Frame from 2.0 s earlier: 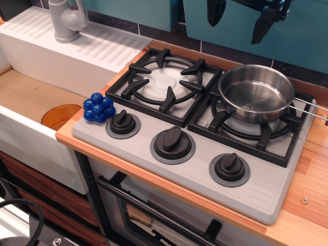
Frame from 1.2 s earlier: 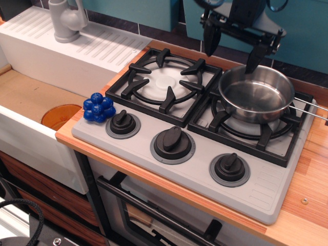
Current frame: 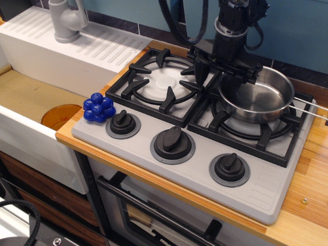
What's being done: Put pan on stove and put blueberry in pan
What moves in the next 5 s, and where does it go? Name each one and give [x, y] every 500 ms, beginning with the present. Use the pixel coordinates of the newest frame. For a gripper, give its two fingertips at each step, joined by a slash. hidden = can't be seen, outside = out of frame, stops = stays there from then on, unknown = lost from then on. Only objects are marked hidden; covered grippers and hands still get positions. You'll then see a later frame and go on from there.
silver pan with wire handle: [259, 95] [260, 95] [259, 93] [261, 60] [261, 34] [213, 14] [182, 13] [172, 47] [166, 62] [165, 65] [165, 66]
black robot gripper: [199, 86]/[227, 97] [214, 89]/[226, 93] [216, 80]/[227, 85] [220, 44]/[233, 45] [219, 17]/[234, 18] outside outside [139, 34]/[146, 37] [132, 50]/[139, 54] [124, 35]/[148, 48] [125, 19]/[153, 35]

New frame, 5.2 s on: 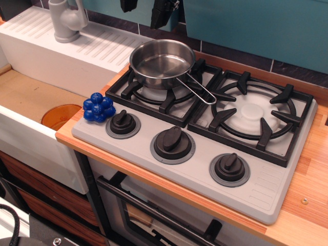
black robot gripper: [126, 12]/[154, 29] [113, 12]/[143, 31] [91, 23]/[122, 45] [79, 46]/[111, 69] [77, 65]/[109, 87] [75, 83]/[107, 103] [74, 96]/[106, 115] [75, 99]/[108, 117] [77, 101]/[109, 118] [82, 103]/[106, 116] [84, 104]/[104, 115]

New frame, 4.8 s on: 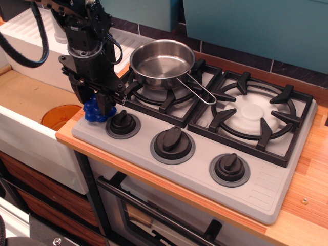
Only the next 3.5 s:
blue toy blueberry cluster: [99, 108] [95, 102] [90, 90] [93, 57] [124, 34] [142, 47] [160, 59] [173, 66]
black robot gripper: [85, 104]/[104, 115] [81, 97]/[101, 108] [76, 85]/[96, 95] [80, 50]/[101, 62] [111, 26]/[133, 39] [130, 27]/[154, 42] [149, 29]/[175, 44] [143, 28]/[177, 49]

